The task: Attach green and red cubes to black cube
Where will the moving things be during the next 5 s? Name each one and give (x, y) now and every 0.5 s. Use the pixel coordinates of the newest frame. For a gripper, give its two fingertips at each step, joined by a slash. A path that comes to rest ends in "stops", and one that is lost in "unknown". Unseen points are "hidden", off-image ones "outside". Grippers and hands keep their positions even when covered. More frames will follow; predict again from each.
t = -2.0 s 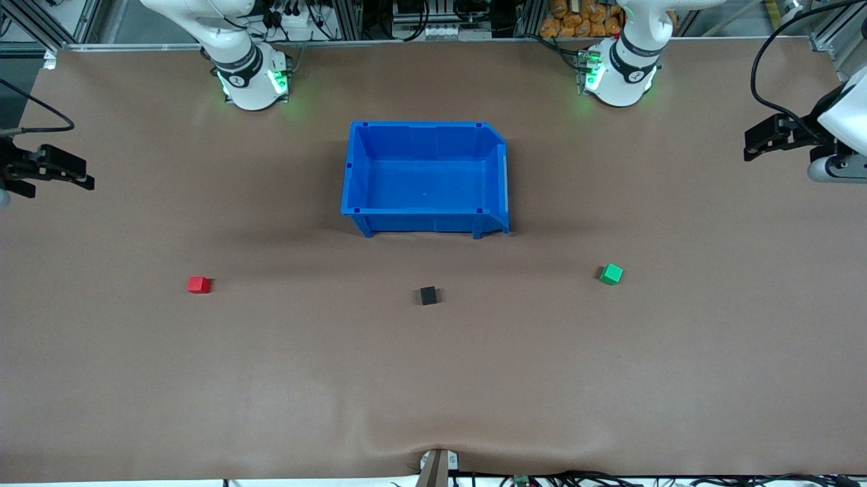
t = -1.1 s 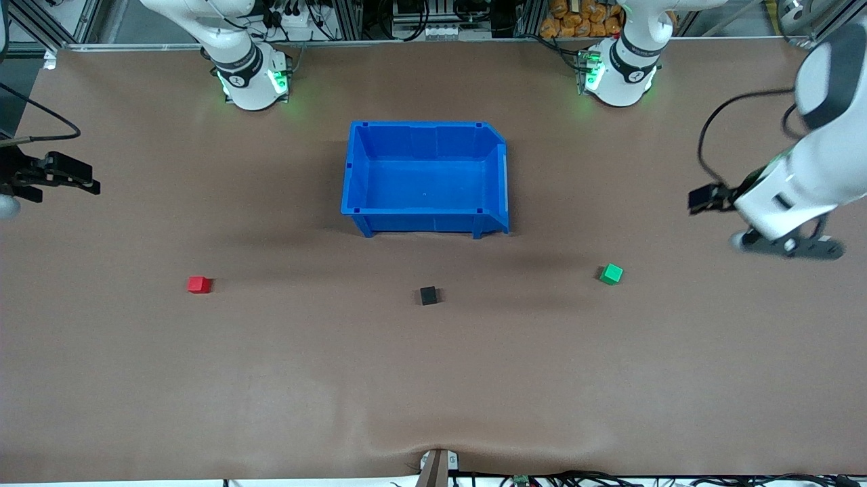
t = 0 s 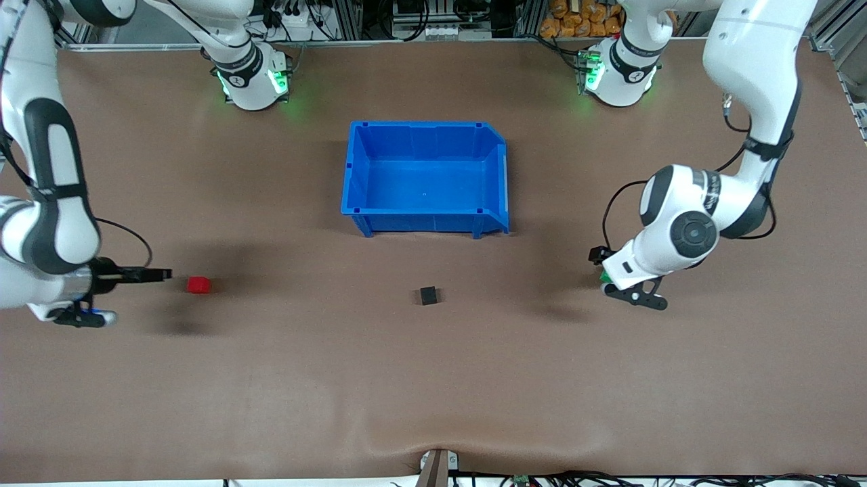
red cube: (199, 285) (199, 285) (197, 284) (207, 282) (272, 288) (344, 292) (379, 293) (394, 294) (407, 294) (417, 294) (417, 294)
green cube: (611, 275) hidden hidden hidden hidden (596, 295) (585, 300) (551, 300) (511, 297) (475, 293) (459, 284)
robot's left gripper: (599, 265)/(636, 275) (591, 274)/(626, 286) (596, 276)/(622, 285) (602, 282)/(617, 286) (614, 299)/(629, 299) (603, 303)/(616, 295) (589, 310)/(593, 296) (538, 310)/(535, 294) (499, 304)/(495, 289) (481, 297)/(476, 283) (464, 286)/(460, 273)
robot's right gripper: (135, 271)/(167, 273) (174, 281)/(205, 285) (182, 284)/(205, 287) (195, 282)/(208, 287) (271, 278)/(278, 292) (351, 288)/(354, 303) (381, 288)/(383, 303) (401, 289)/(402, 304) (417, 286)/(418, 303) (394, 291)/(394, 326) (327, 294)/(333, 334)

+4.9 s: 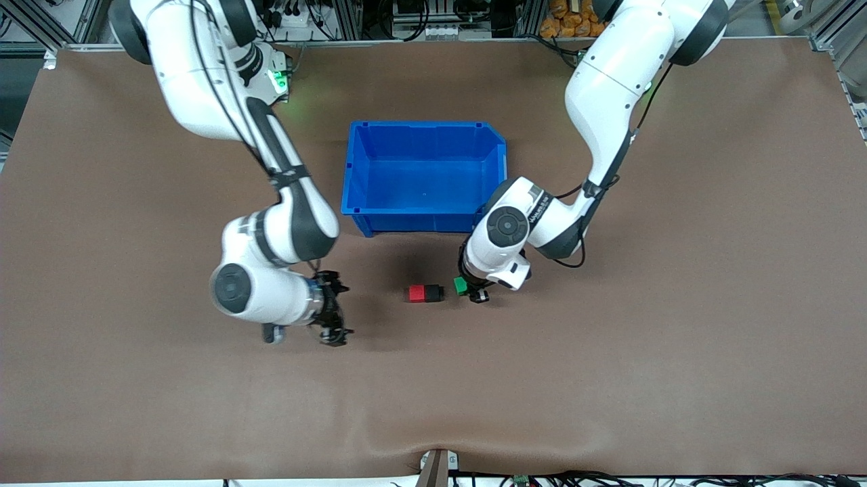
robot's left gripper: (467, 288)/(463, 274) (458, 284)/(455, 270) (456, 288)/(453, 274) (457, 293)/(454, 279) (454, 296)/(452, 282) (453, 307)/(453, 278) (481, 318)/(493, 283) (587, 331)/(605, 293) (686, 267)/(722, 239) (715, 195)/(769, 188) (721, 161)/(781, 164)
robot's right gripper: (344, 291)/(348, 331) (248, 300)/(266, 335) (114, 294)/(139, 323) (25, 203)/(69, 216) (37, 175)/(92, 169) (12, 155)/(72, 148) (6, 157)/(68, 142) (7, 155)/(68, 139) (13, 156)/(74, 139) (18, 155)/(79, 139) (24, 152)/(82, 141)

